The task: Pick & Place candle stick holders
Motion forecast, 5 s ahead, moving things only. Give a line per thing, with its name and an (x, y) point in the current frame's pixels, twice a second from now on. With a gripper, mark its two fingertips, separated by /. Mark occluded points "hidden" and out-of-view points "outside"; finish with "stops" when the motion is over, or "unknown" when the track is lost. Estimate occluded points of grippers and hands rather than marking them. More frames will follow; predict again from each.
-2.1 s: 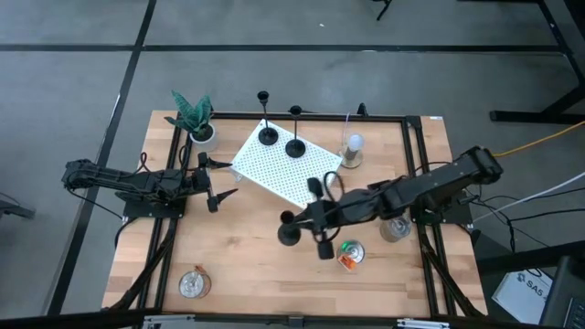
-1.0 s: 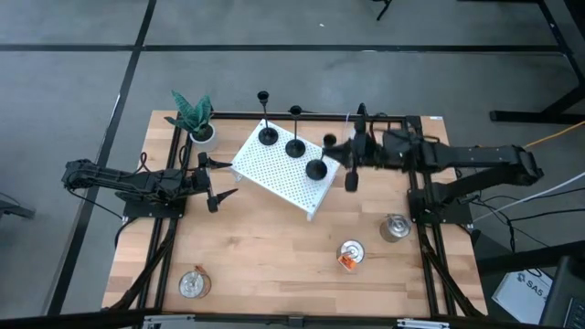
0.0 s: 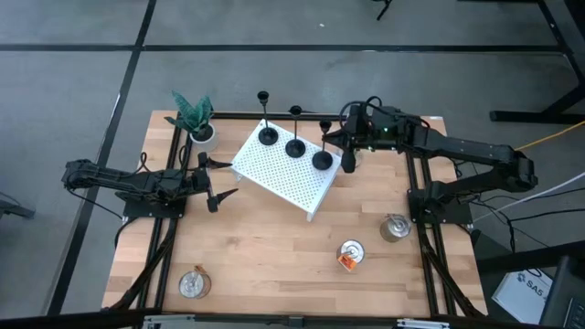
robot's right gripper: (322, 138)/(322, 138) (321, 138)/(321, 138) (320, 138)/(321, 135) (320, 139)/(321, 135) (319, 144)/(322, 133) (326, 147)/(329, 135) (332, 150)/(334, 139) (335, 154)/(337, 143) (341, 164)/(344, 154) (343, 177)/(346, 167) (343, 186)/(346, 175)

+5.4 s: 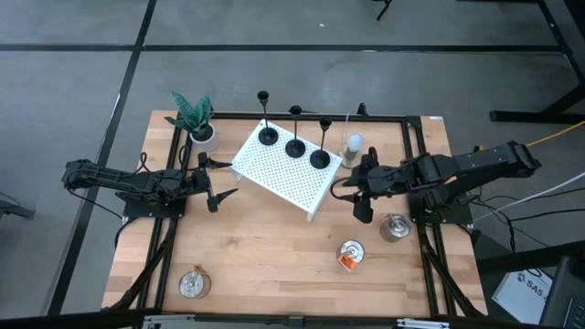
robot's right gripper: (340, 198)/(343, 186) (334, 212)/(335, 201) (324, 227)/(324, 220) (319, 237)/(319, 237) (319, 245)/(319, 245) (322, 250)/(322, 248) (333, 256)/(331, 243) (339, 262)/(335, 242) (341, 263)/(336, 240) stops

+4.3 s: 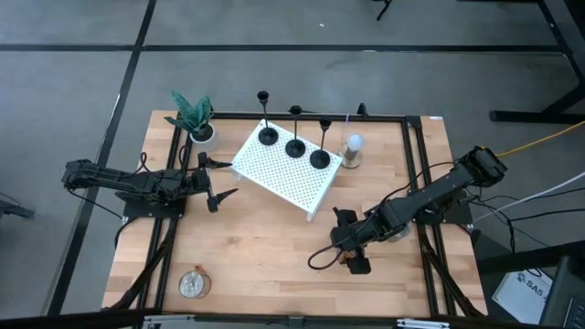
robot's right gripper: (341, 263)/(336, 239) (346, 264)/(341, 239) (352, 265)/(347, 239) (354, 262)/(350, 236) (351, 262)/(348, 235) (355, 258)/(352, 232) (353, 257)/(351, 231) (351, 259)/(349, 233) (347, 260)/(346, 235) stops

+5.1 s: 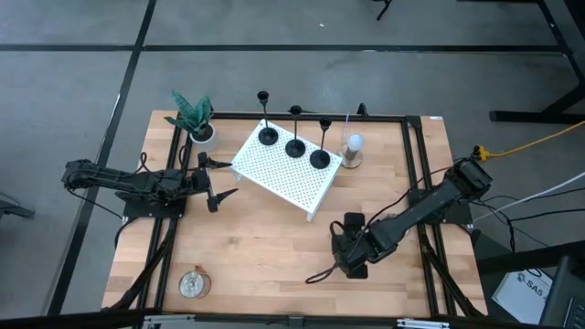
glass candle holder with orange tag: (347, 248) (337, 244) (324, 241) (313, 237) (306, 218) (306, 199) (308, 188) stops
robot's right gripper: (345, 258)/(345, 235) (335, 253)/(332, 228) (323, 252)/(321, 226) (315, 250)/(313, 223) (302, 229)/(302, 203) (303, 207)/(304, 183) (304, 198)/(306, 175) stops

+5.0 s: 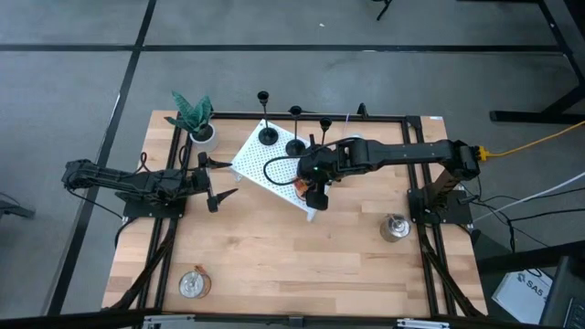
robot's right gripper: (302, 196)/(305, 172) (301, 196)/(304, 171) (306, 195)/(308, 168) (320, 213)/(322, 184) (328, 217)/(335, 190) (329, 215)/(337, 191) (322, 212)/(330, 186) (325, 201)/(333, 182) (325, 202)/(330, 190) (320, 203)/(324, 191) (312, 199)/(315, 186)

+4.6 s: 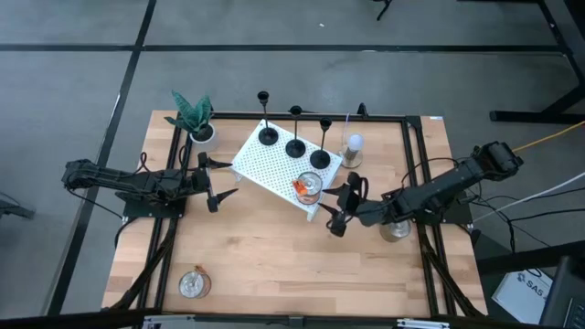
glass candle holder with orange tag: (308, 187) (301, 185) (294, 183) (292, 182) (278, 175) (270, 171) (267, 168) (264, 165) (256, 161) stops
robot's right gripper: (318, 203)/(323, 191) (310, 198)/(313, 186) (302, 193)/(306, 182) (301, 201)/(305, 189) (288, 191)/(293, 179) (275, 175)/(281, 164) (273, 188)/(277, 176) (271, 186)/(275, 174) (262, 183)/(265, 171) (256, 180)/(259, 167) (261, 196)/(264, 183)

